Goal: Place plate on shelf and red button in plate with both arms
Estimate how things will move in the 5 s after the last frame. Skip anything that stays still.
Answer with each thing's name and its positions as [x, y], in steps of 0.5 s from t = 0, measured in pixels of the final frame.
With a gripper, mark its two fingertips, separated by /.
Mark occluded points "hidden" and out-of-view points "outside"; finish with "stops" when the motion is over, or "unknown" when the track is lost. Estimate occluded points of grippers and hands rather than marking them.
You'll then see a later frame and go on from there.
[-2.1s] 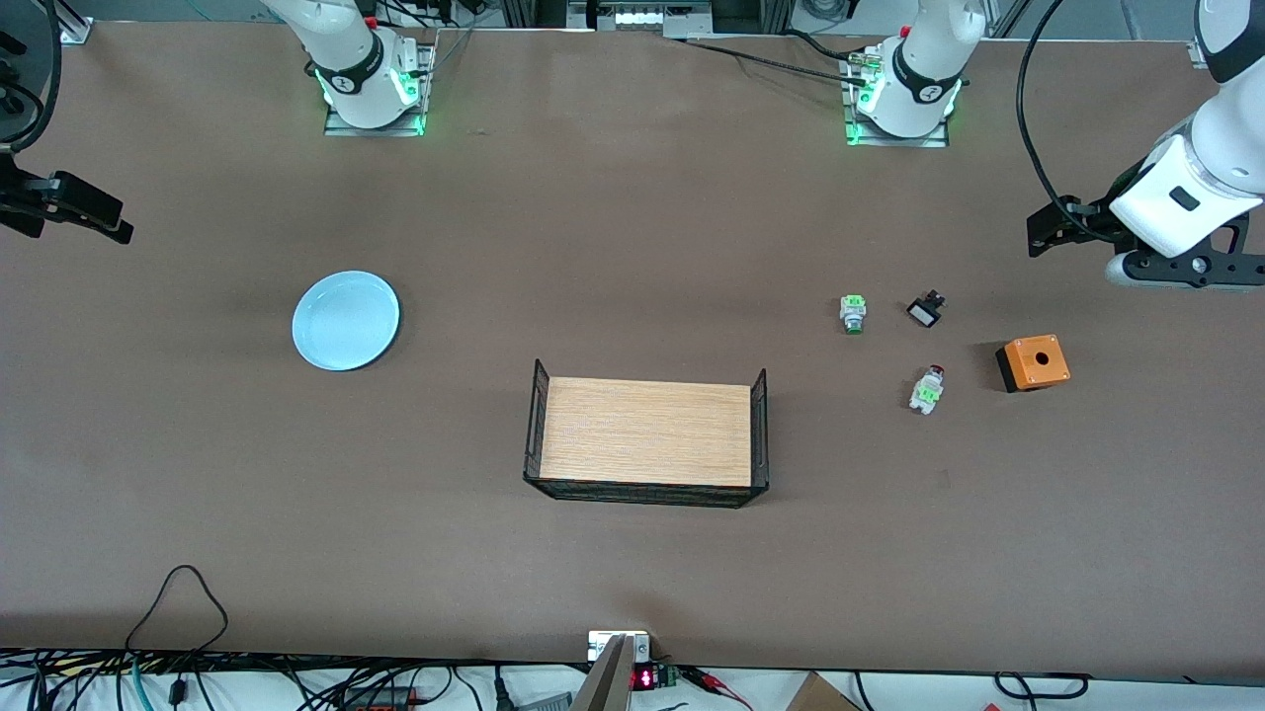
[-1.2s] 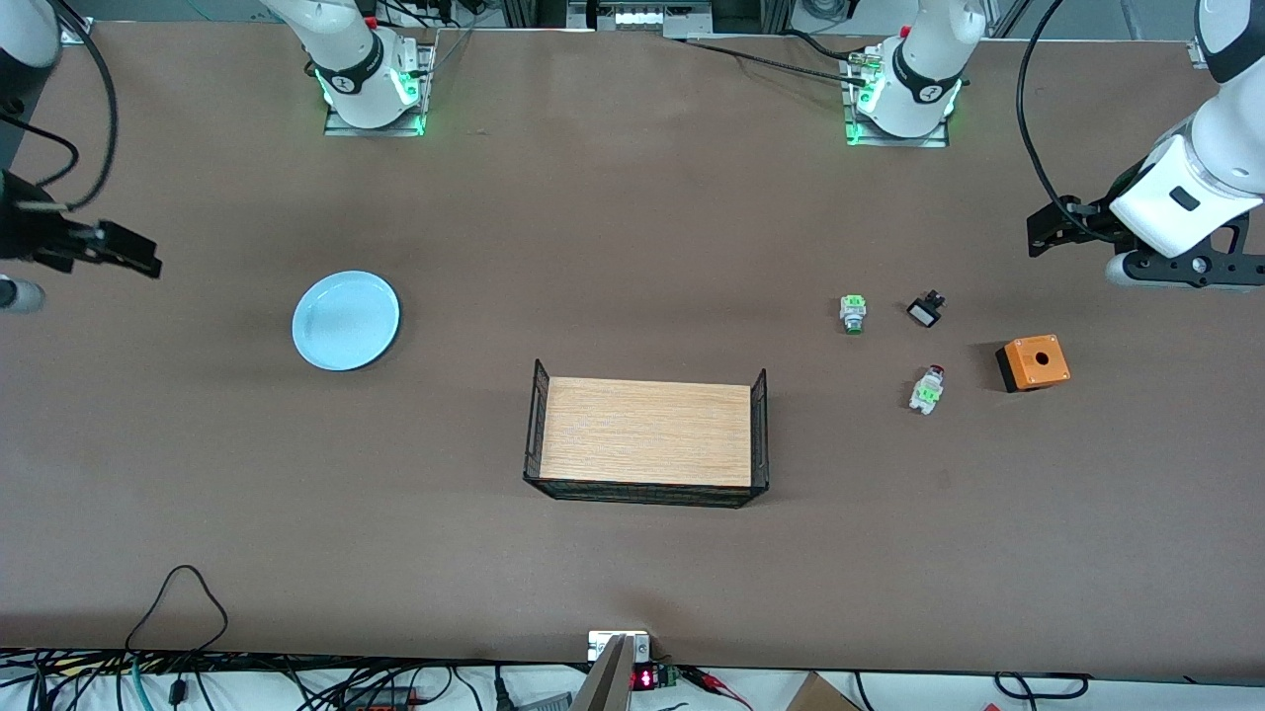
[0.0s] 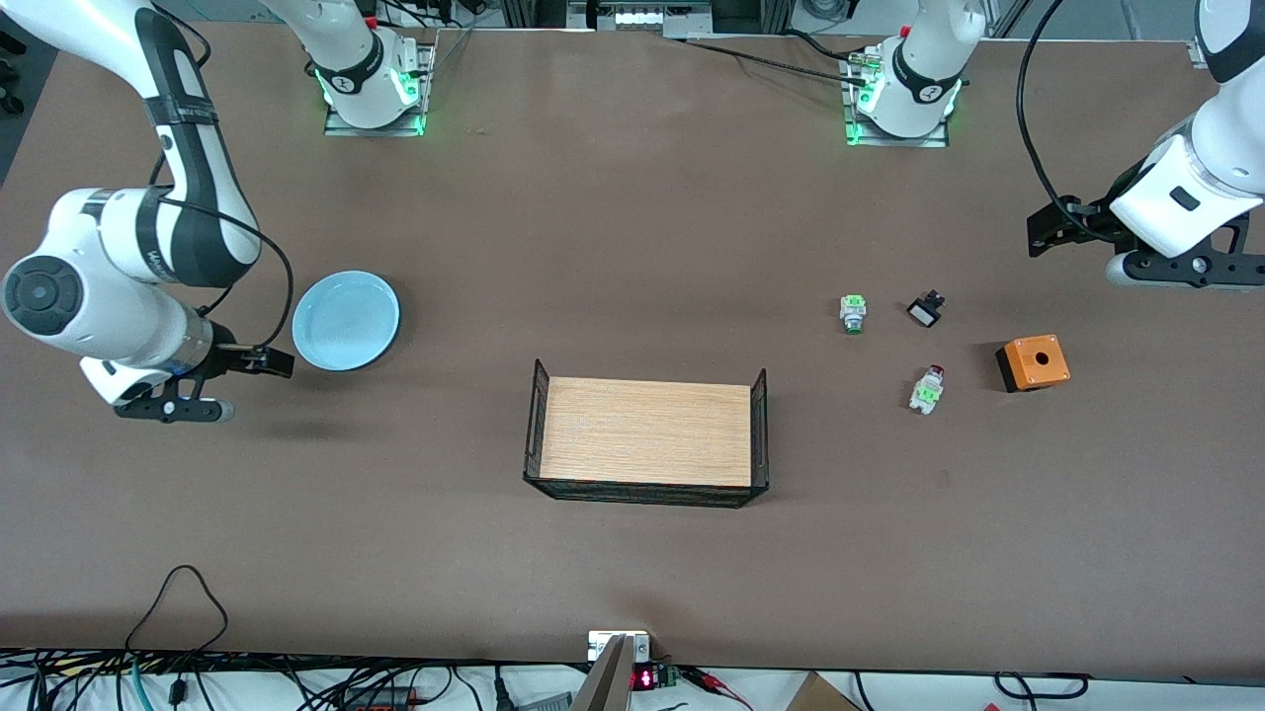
light blue plate: [346, 320] [346, 320] [346, 320] [348, 320] [349, 320] [363, 323] [374, 325] [377, 322] [376, 315] [434, 330] [497, 345]
robot's right gripper: [225, 367]/[284, 371] [259, 331]/[311, 336] [266, 318]/[315, 325] [274, 314]/[322, 321] [282, 311]/[323, 319] [314, 314]/[318, 315] [325, 312]/[326, 313] [310, 309]/[312, 309] [315, 291]/[316, 292] [376, 291]/[377, 291] [471, 285]/[472, 286]

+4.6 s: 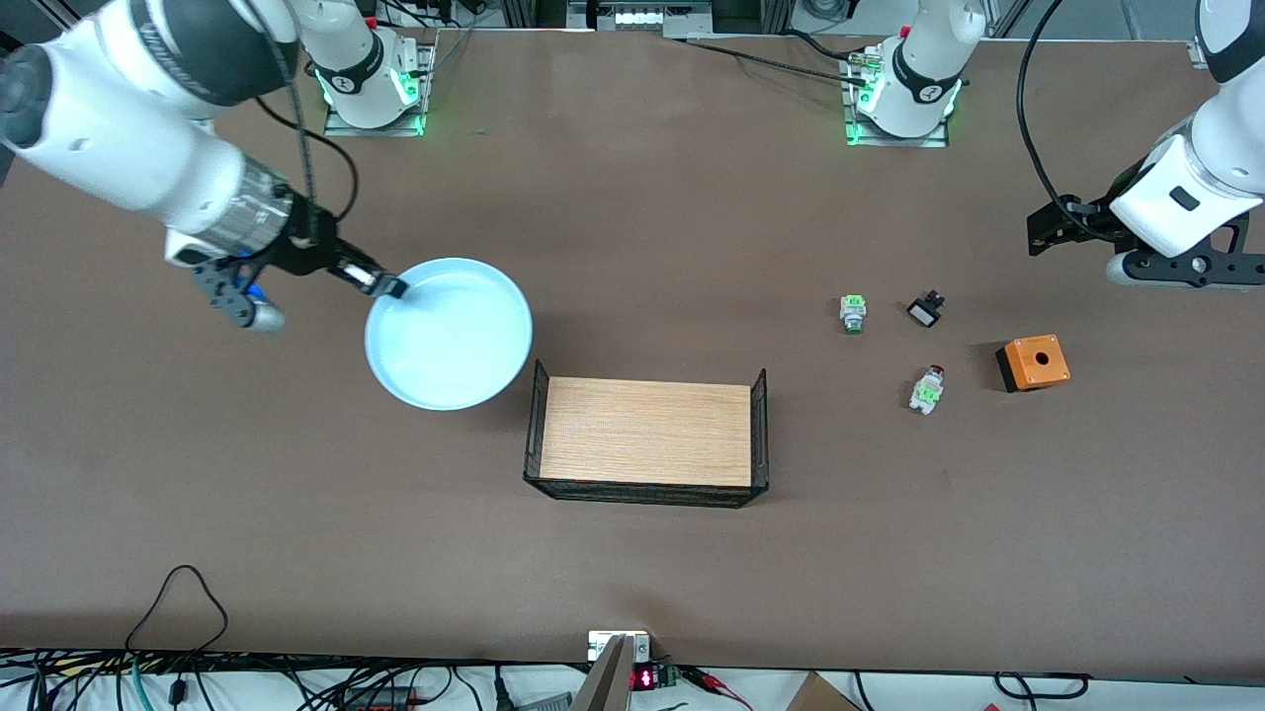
light blue plate: [449, 334] [511, 348] [574, 362] [613, 380] [633, 417] [643, 417] [650, 413] [648, 408] [643, 406] stops
robot's right gripper: [399, 290]/[400, 291] [482, 290]/[483, 291] [535, 308]/[536, 309] [579, 323]/[579, 324] [604, 358]/[605, 359] [613, 363]/[614, 364] [619, 357]/[620, 359] [610, 360]/[611, 361] [617, 348]/[618, 349] [604, 354]/[605, 355] [605, 354]/[606, 355]

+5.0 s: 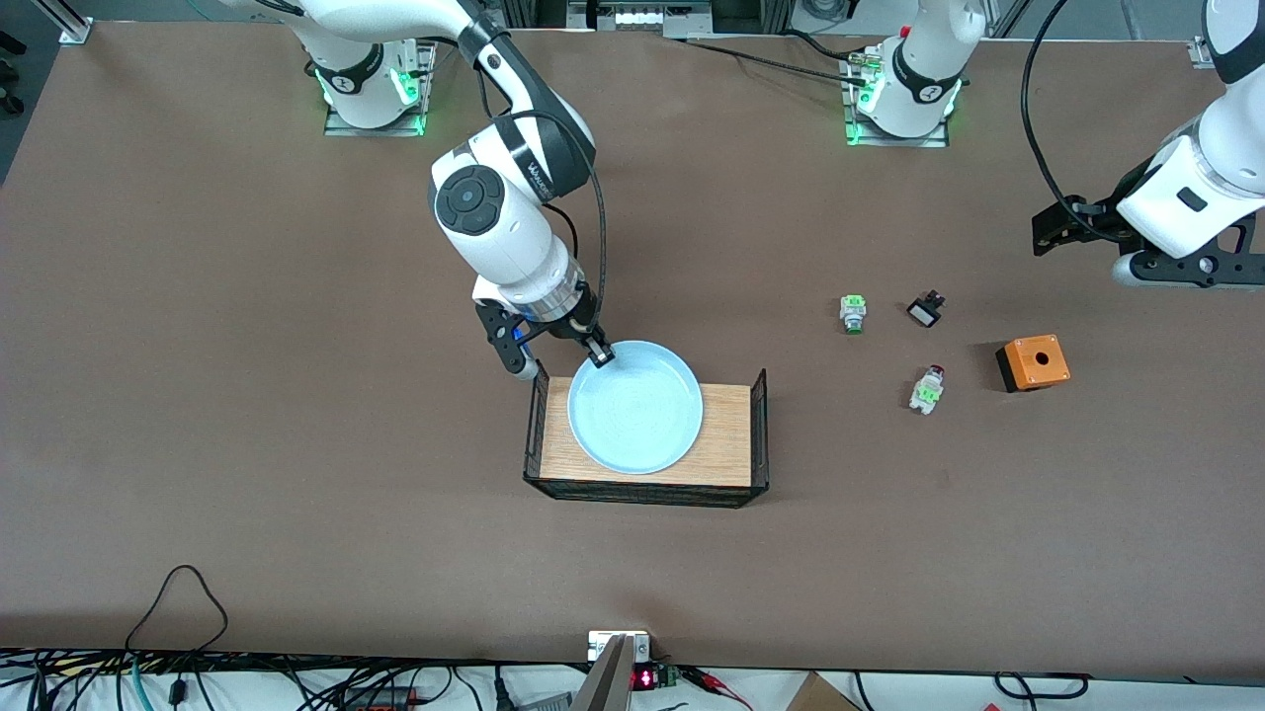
robot's left gripper: [1038, 248]/[1117, 251] [1038, 248]/[1117, 251] [1038, 248]/[1117, 251] [1044, 249]/[1123, 250] [1034, 265]/[1108, 273] [989, 327]/[1053, 344] [940, 365]/[994, 387] [917, 379]/[965, 405] [907, 384]/[951, 410] [915, 387]/[936, 400] [919, 381]/[939, 394]
robot's right gripper: [605, 354]/[606, 355] [606, 355]/[607, 356] [605, 346]/[618, 368] [576, 301]/[605, 348] [445, 280]/[484, 326] [250, 308]/[310, 335] [130, 317]/[206, 333] [75, 315]/[154, 332] [39, 287]/[118, 300] [54, 244]/[131, 255] [49, 246]/[128, 254]

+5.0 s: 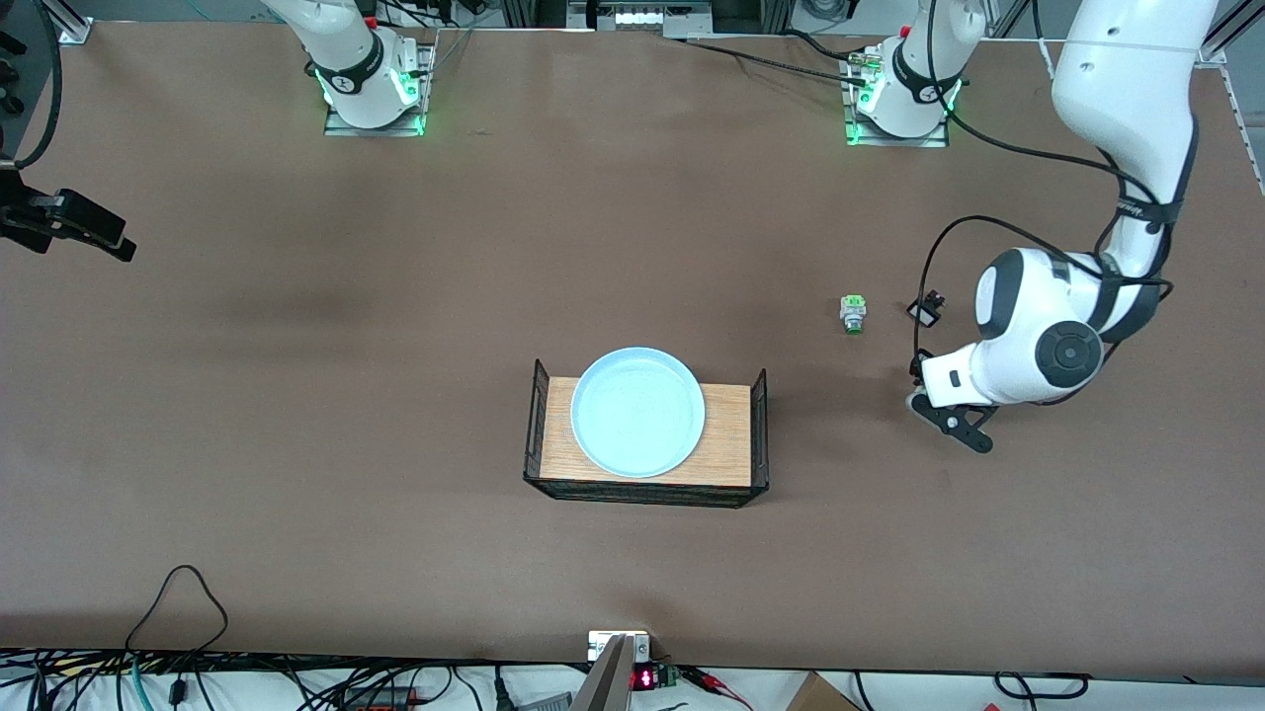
red button with white-green body: hidden hidden hidden hidden [658, 366] [654, 401] [647, 408] stops
robot's left gripper: [918, 381]/[938, 394] [888, 360]/[909, 379] [796, 317]/[814, 343] [683, 314]/[696, 341] [644, 362]/[654, 388] [646, 393]/[651, 418] [638, 398]/[643, 424] [635, 382]/[648, 437] [721, 308]/[765, 365] [826, 294]/[896, 325] [963, 287]/[1044, 300]

